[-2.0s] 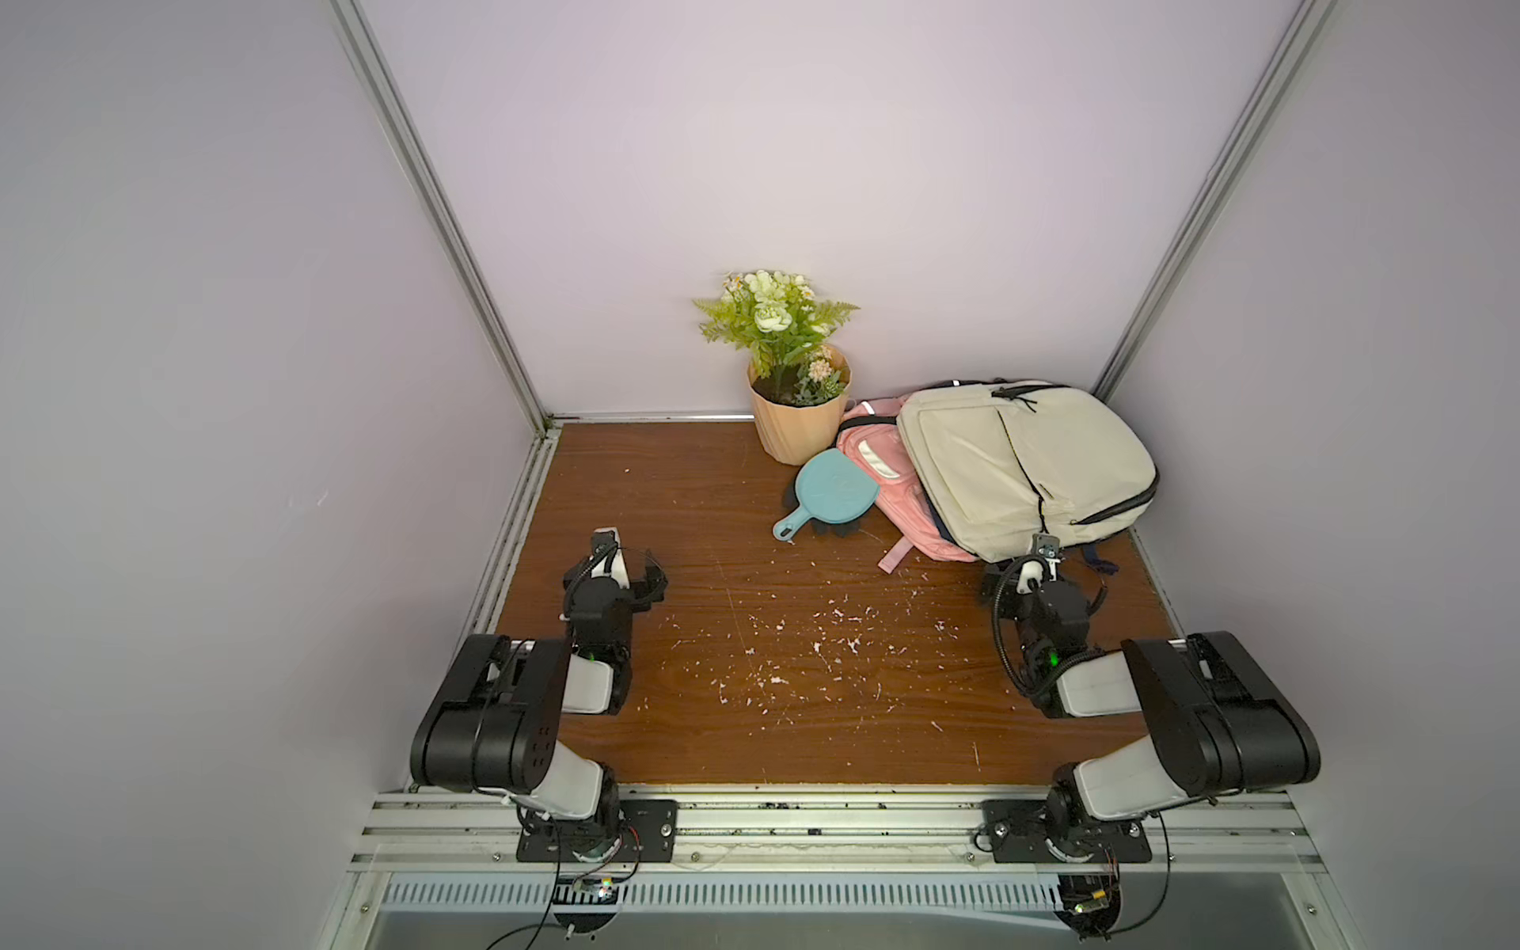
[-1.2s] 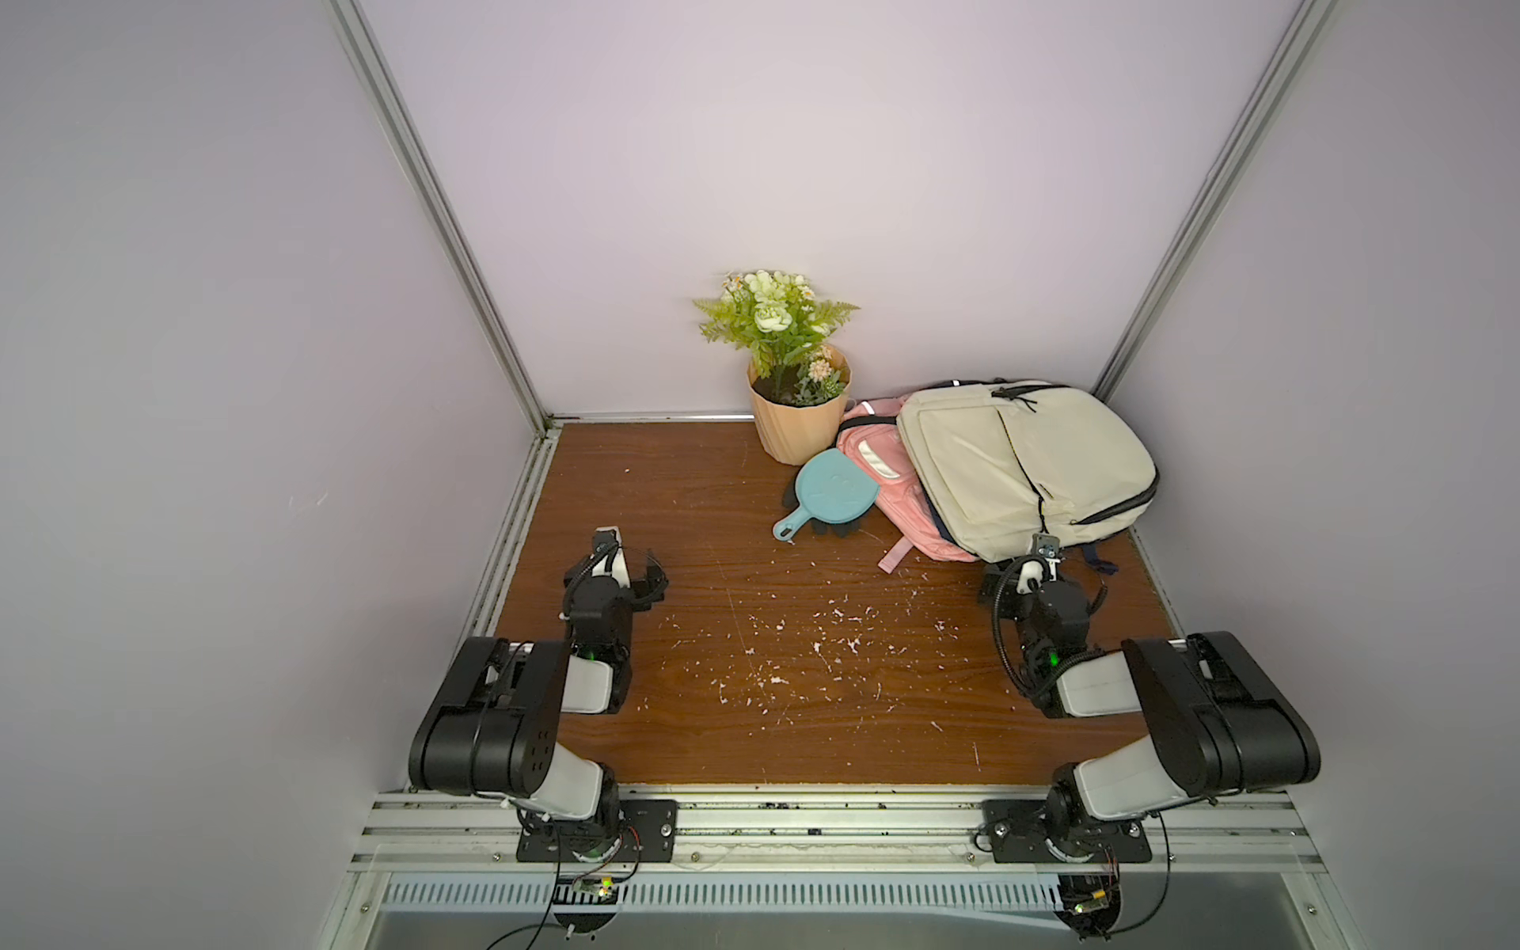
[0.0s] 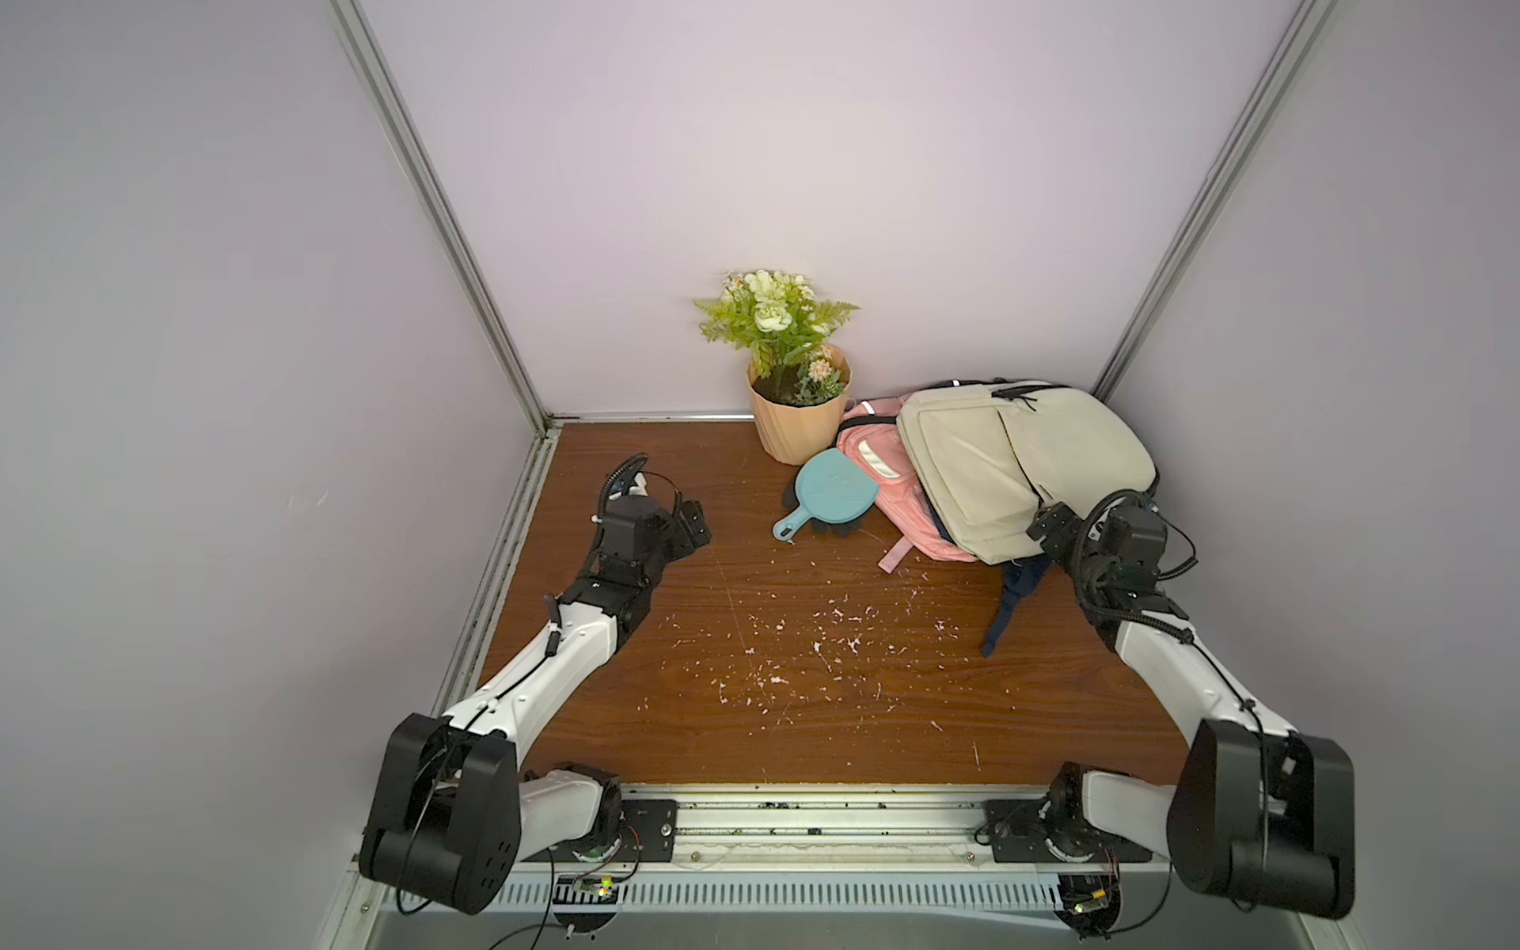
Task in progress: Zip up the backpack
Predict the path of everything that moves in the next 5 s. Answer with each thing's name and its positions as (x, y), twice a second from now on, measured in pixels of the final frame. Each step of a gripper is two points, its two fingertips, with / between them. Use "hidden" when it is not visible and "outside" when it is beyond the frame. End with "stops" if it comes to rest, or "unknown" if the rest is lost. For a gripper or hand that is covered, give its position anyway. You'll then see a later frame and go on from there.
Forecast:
beige backpack: (1024, 465) (1017, 467) (1011, 469) (983, 477) (957, 553) (962, 560) (967, 563) (950, 580) (922, 599) (894, 619) (884, 627)
left gripper: (679, 496)/(708, 530) (722, 494)/(743, 529) (765, 491)/(779, 528) (803, 477)/(812, 513) (853, 527)/(850, 560) (862, 551)/(857, 584) (855, 565)/(853, 575) (843, 618)/(842, 627) (817, 659)/(817, 668) (787, 682)/(787, 692) (778, 669)/(784, 693)
right gripper: (1031, 532)/(1054, 506) (1029, 527)/(1046, 508) (1027, 523)/(1038, 510) (1012, 525)/(1016, 518) (1002, 625)/(1007, 615) (1007, 629)/(1012, 620) (1012, 632)/(1016, 622) (1015, 637)/(1020, 627) (999, 647)/(1004, 638) (991, 647)/(996, 638) (980, 632)/(985, 623)

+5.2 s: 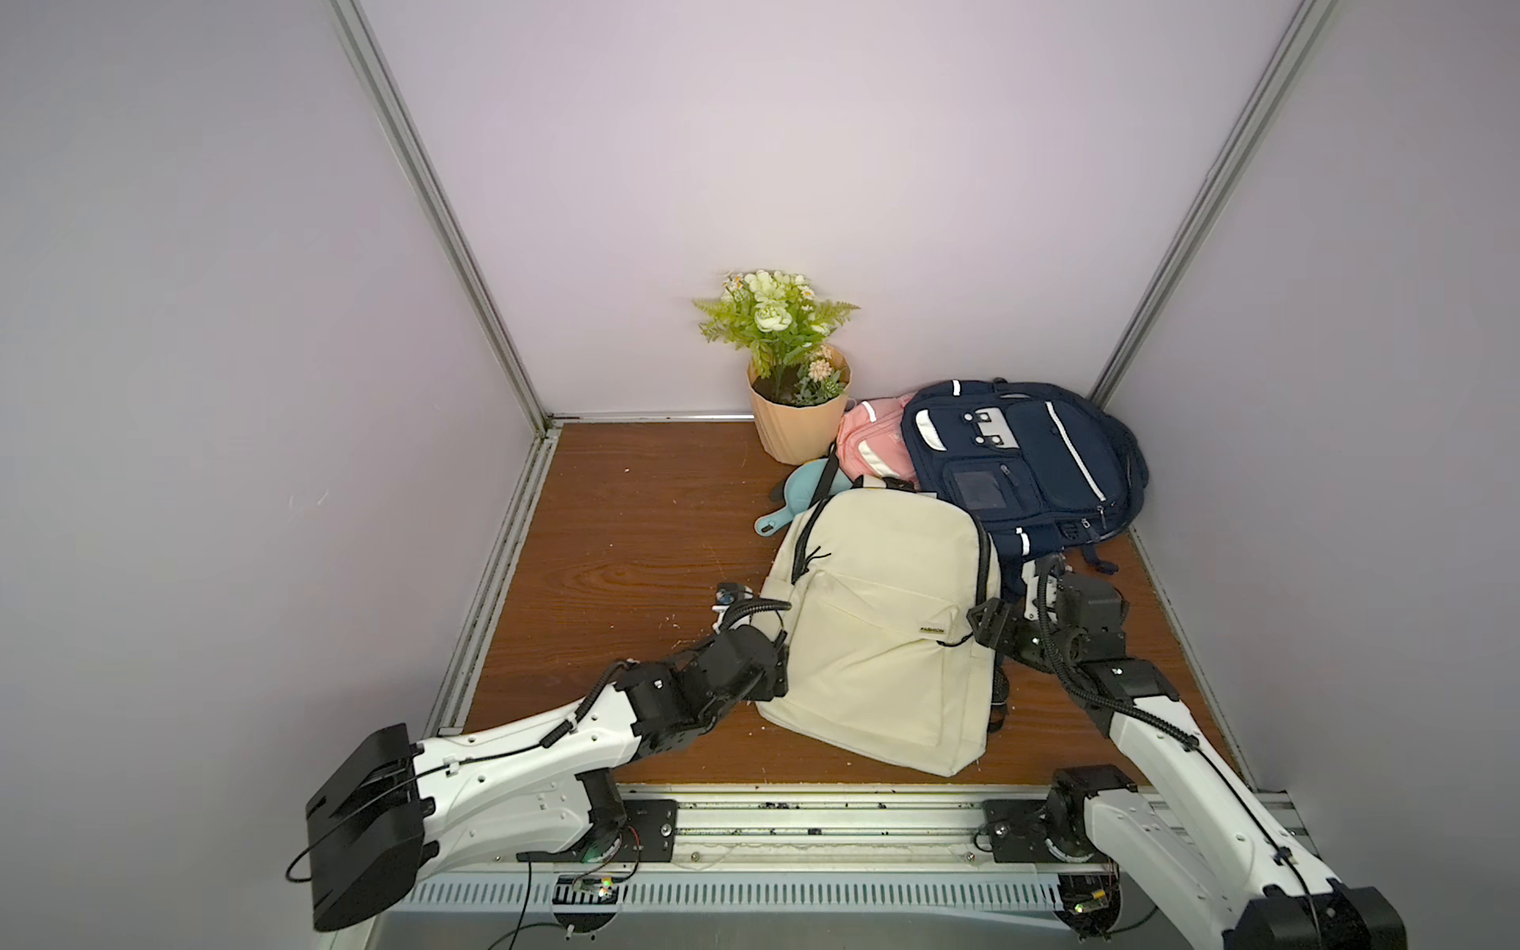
left gripper: (779, 655)/(789, 689) (924, 648)/(919, 685) (960, 647)/(955, 675) (970, 648)/(967, 665) (962, 653)/(960, 665) (951, 659)/(948, 669) (938, 659)/(936, 668) (932, 658)/(930, 667) (900, 645)/(899, 655) (855, 628)/(855, 637) (821, 621)/(821, 628)

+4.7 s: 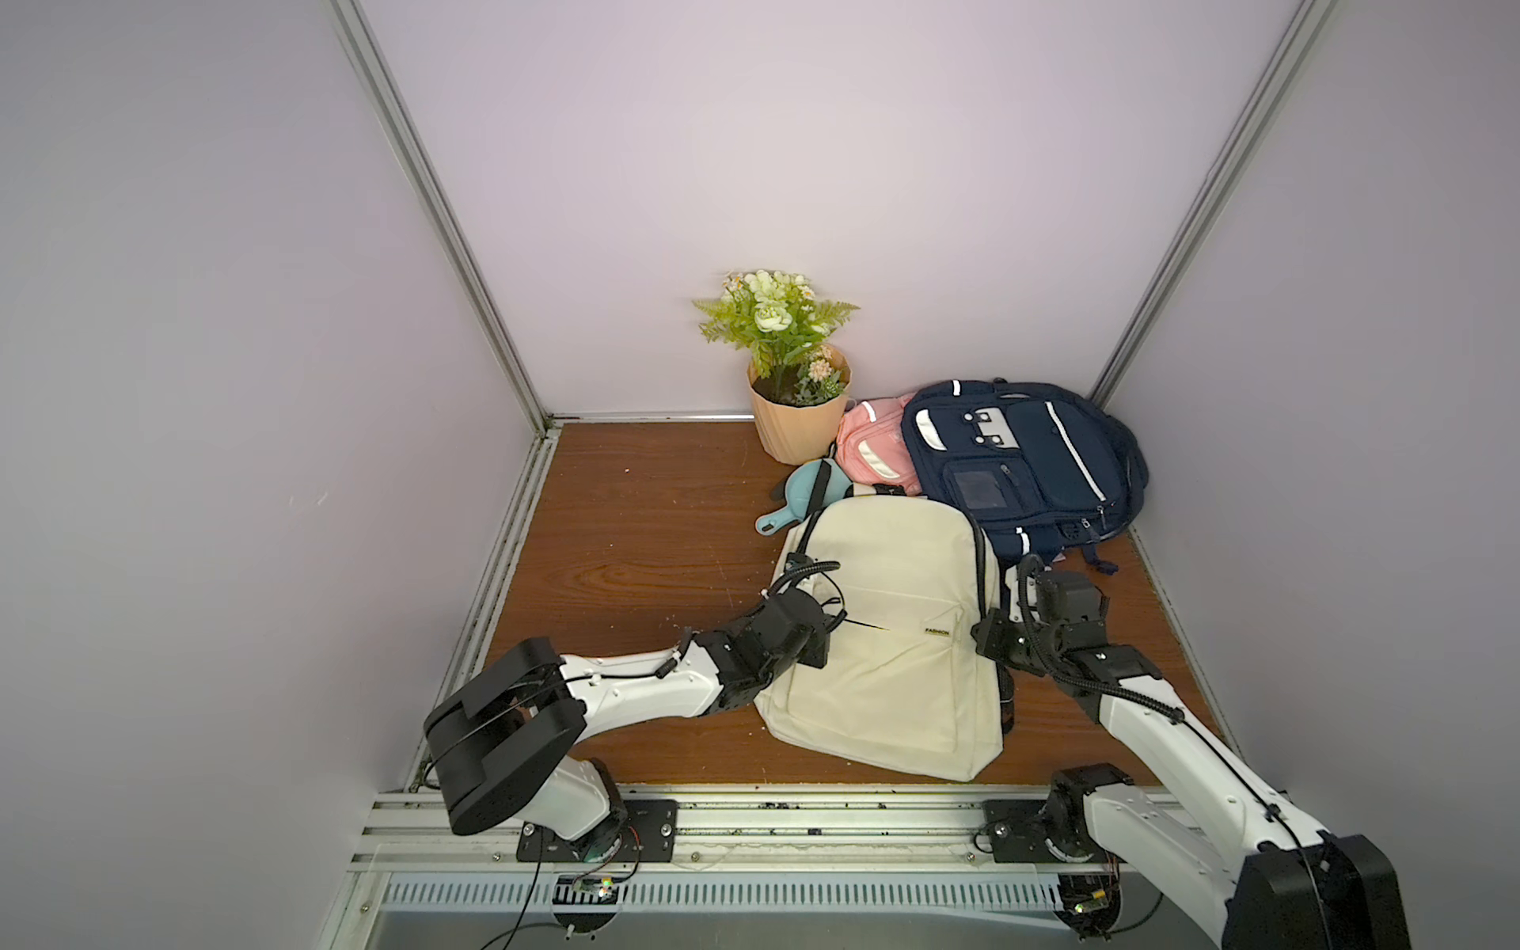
left gripper: (836, 622)/(836, 629) (807, 620)/(807, 627) (791, 617)/(793, 625) (783, 614)/(785, 623) (792, 612)/(794, 622) (794, 610)/(797, 619) (797, 607)/(799, 616) (798, 606)/(800, 615) (796, 607)/(799, 616) (789, 611)/(792, 621) (784, 615)/(786, 625)
right gripper: (974, 636)/(979, 627) (979, 632)/(983, 622) (971, 629)/(976, 620) (961, 619)/(968, 606) (955, 612)/(947, 567) (904, 601)/(901, 564) (852, 590)/(856, 562) (823, 577)/(830, 559) (828, 560)/(833, 553) (834, 548)/(838, 541) (834, 527)/(838, 520)

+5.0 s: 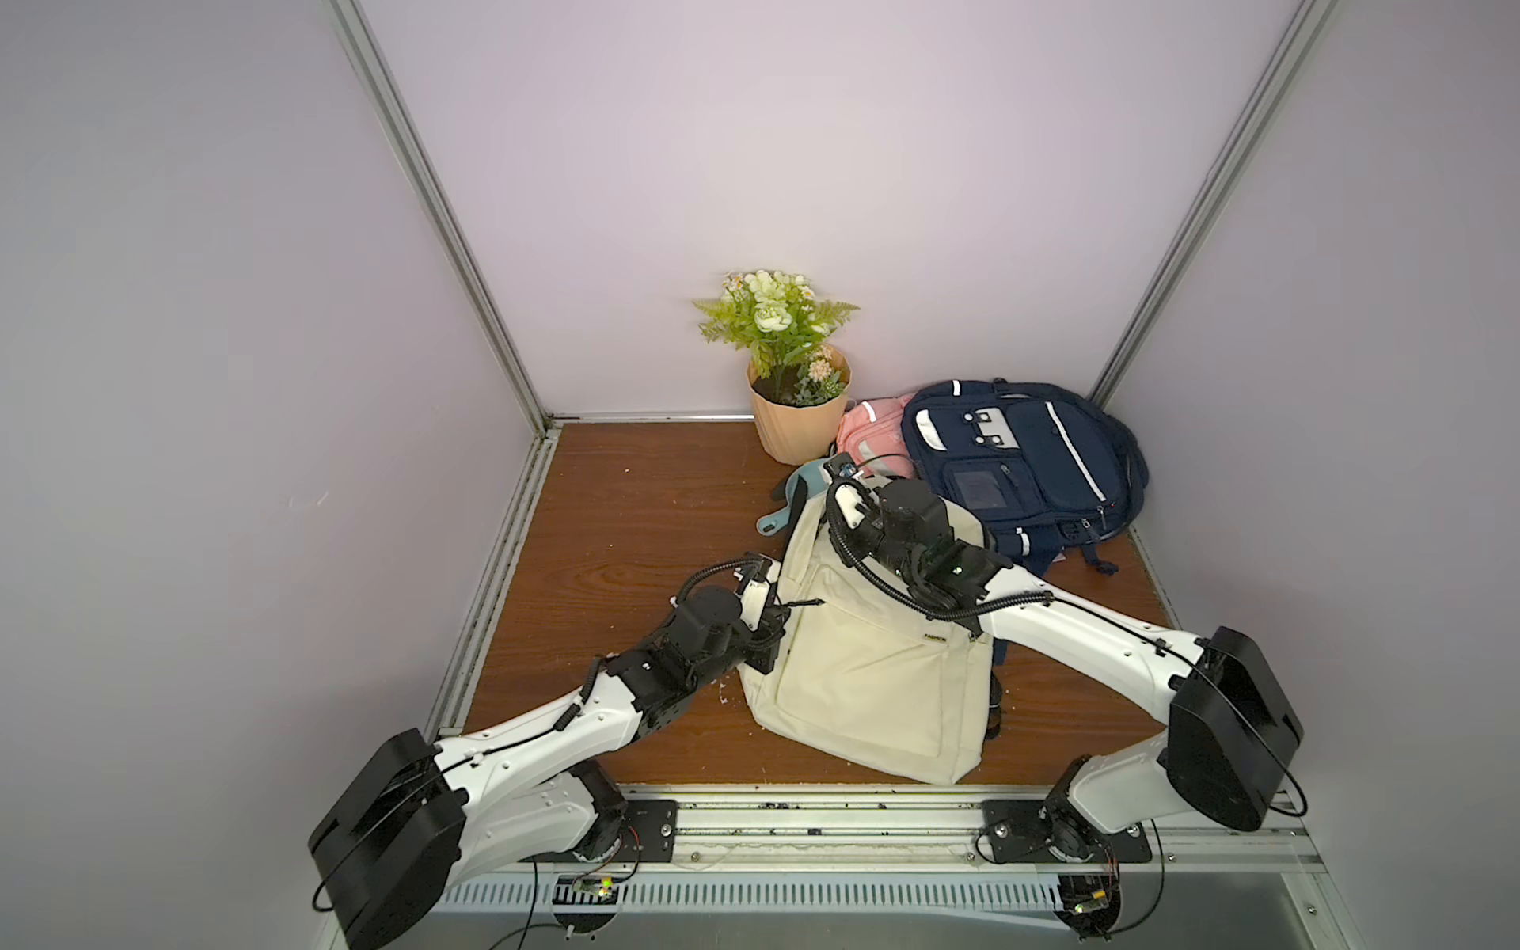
beige backpack: (872, 632) (867, 634) (862, 648) (859, 647) (855, 646) (847, 658) (854, 650) stops
left gripper: (784, 615)/(786, 625) (789, 615)/(786, 634) (796, 584)/(796, 598) (792, 589)/(792, 602) (789, 593)/(789, 605) (795, 551)/(795, 562) (790, 554)/(790, 566) stops
right gripper: (834, 527)/(838, 520) (822, 534)/(826, 527) (807, 563)/(812, 556) (816, 541)/(821, 533) (825, 518)/(830, 511) (810, 534)/(815, 527) (828, 510)/(833, 503) (812, 508)/(817, 501) (811, 508)/(816, 501) (811, 515)/(816, 508) (835, 510)/(839, 503)

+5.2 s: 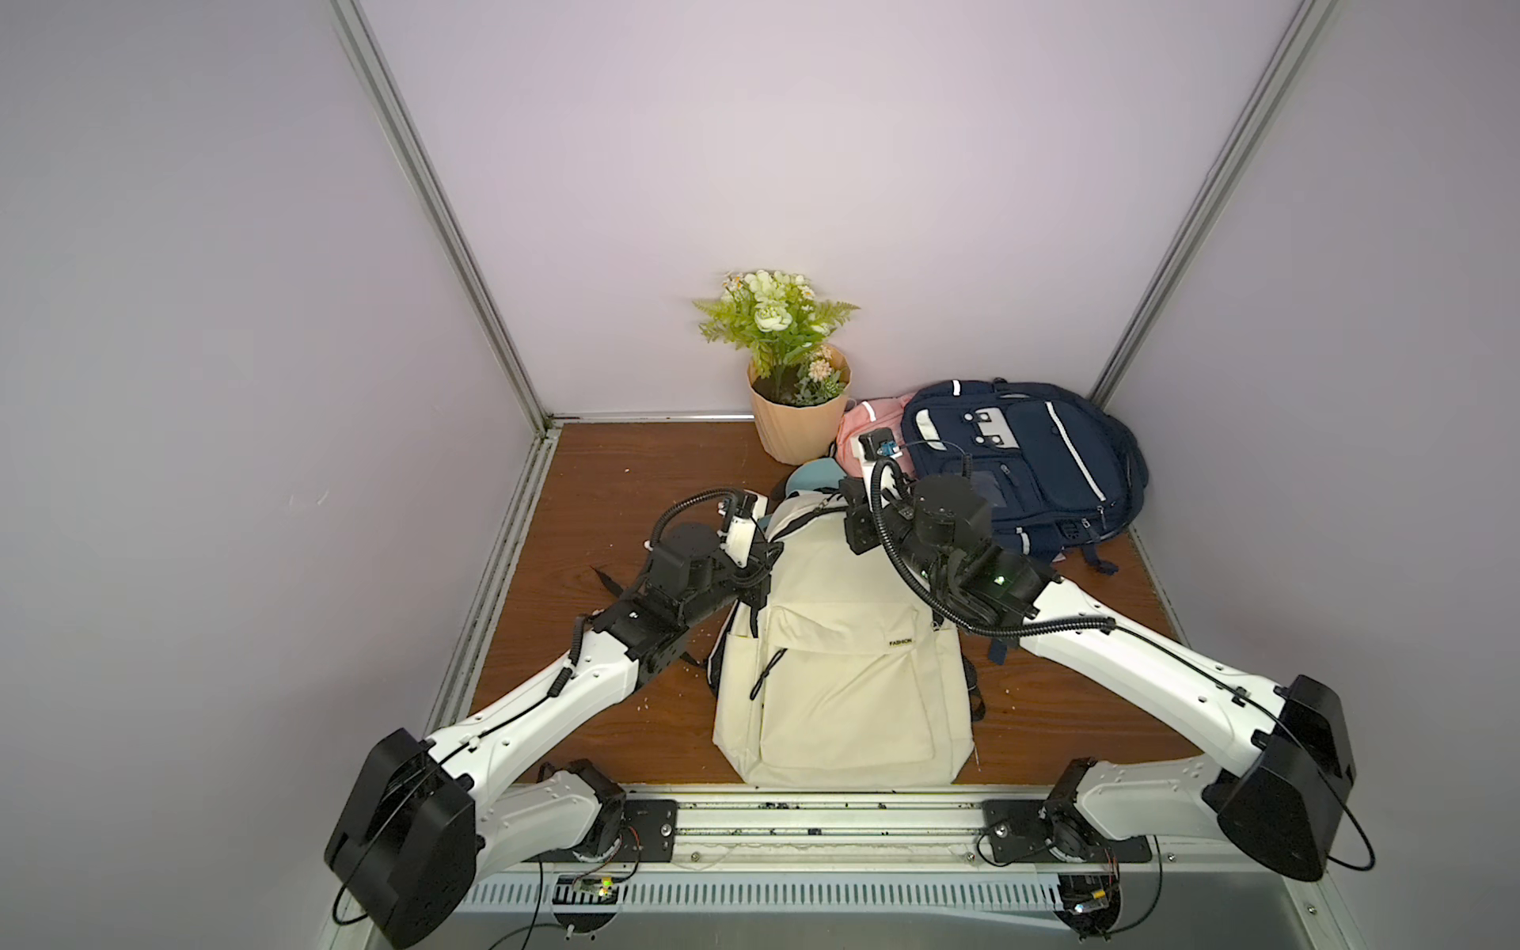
beige backpack: (846, 641) (841, 641) (836, 651) (834, 650) (831, 648) (833, 648) (830, 656) (827, 664) (818, 656) (808, 647) (810, 639)
left gripper: (777, 549)/(777, 560) (763, 551)/(763, 565) (803, 520)/(800, 534) (802, 517)/(800, 530) (801, 513)/(800, 525) (798, 515)/(798, 527) (819, 521)/(820, 532) (842, 527)/(844, 536) (823, 516)/(825, 527) (802, 504)/(802, 516) (794, 492)/(794, 512)
right gripper: (846, 508)/(850, 501) (879, 504)/(884, 497) (838, 506)/(843, 499) (857, 508)/(862, 501) (875, 510)/(880, 503) (896, 517)/(901, 510) (881, 520)/(886, 513) (863, 522)/(868, 515) (877, 545)/(881, 538) (892, 568)/(897, 561) (901, 597)/(906, 589)

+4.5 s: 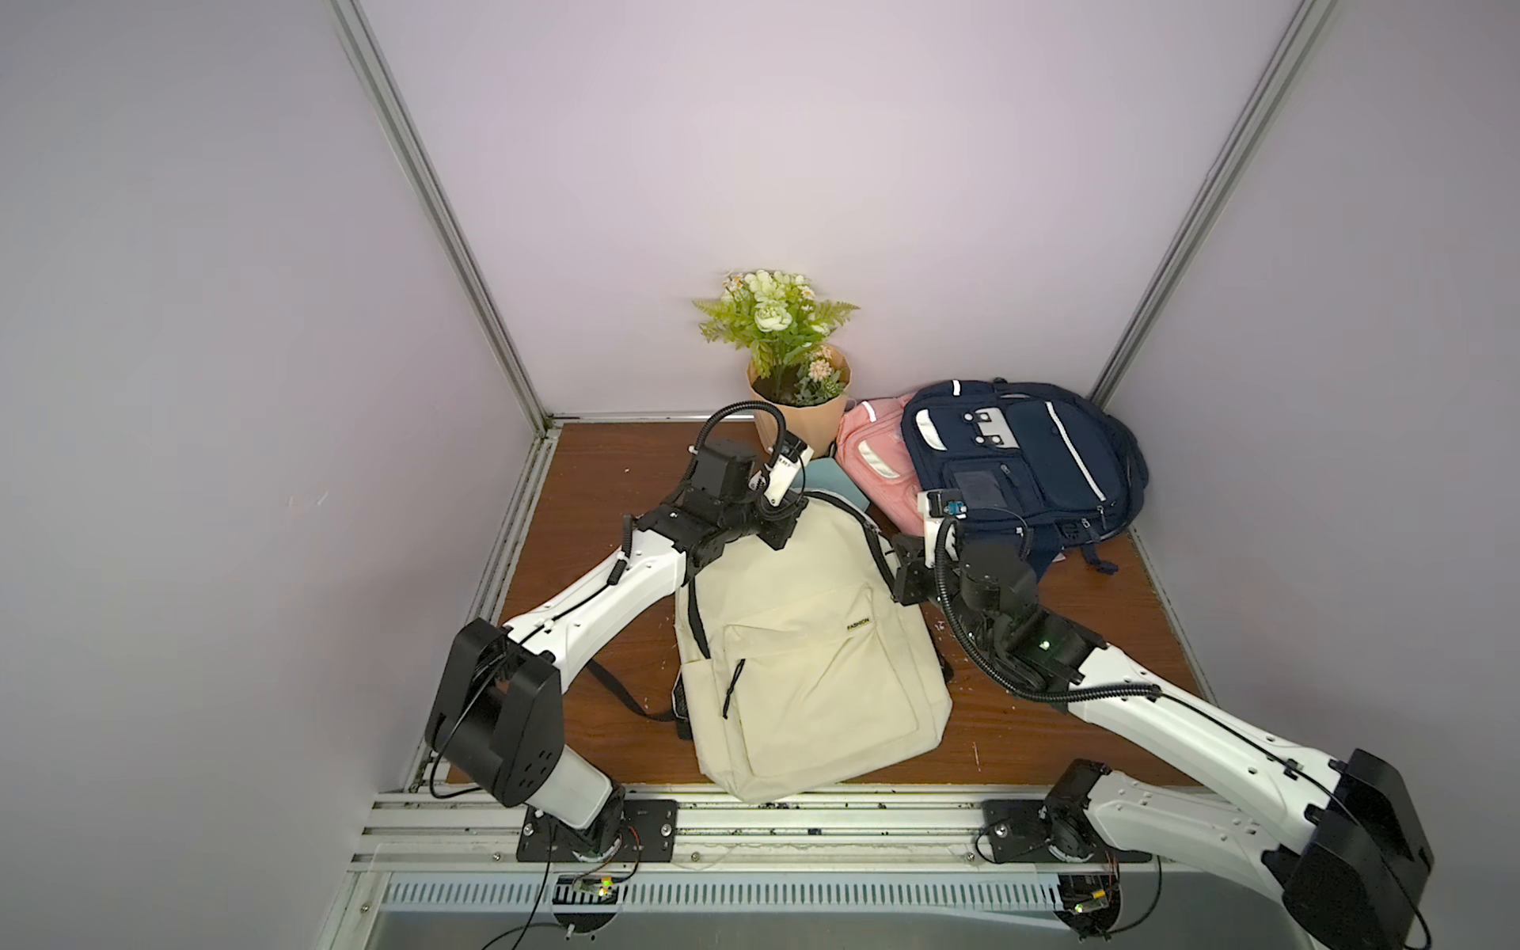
beige backpack: (807, 646) (810, 639) (812, 632) (812, 632) (810, 624) (798, 598) (687, 513) (642, 523) (612, 556) (589, 582) (589, 582)
left gripper: (800, 503)/(800, 515) (793, 492)/(793, 512) (786, 480)/(786, 508) (715, 625)/(722, 660) (719, 634)/(722, 648) (717, 608)/(720, 622) (614, 513)/(619, 527) (595, 495)/(605, 515) (597, 496)/(613, 523) (616, 499)/(637, 533) (713, 522)/(729, 559)
right gripper: (893, 570)/(898, 563) (901, 598)/(906, 591) (910, 627)/(914, 620) (907, 634)/(912, 617) (898, 645)/(901, 633) (888, 627)/(891, 615) (781, 556)/(786, 544) (742, 558)/(748, 539) (721, 578)/(727, 551) (730, 585)/(737, 551) (884, 555)/(899, 522)

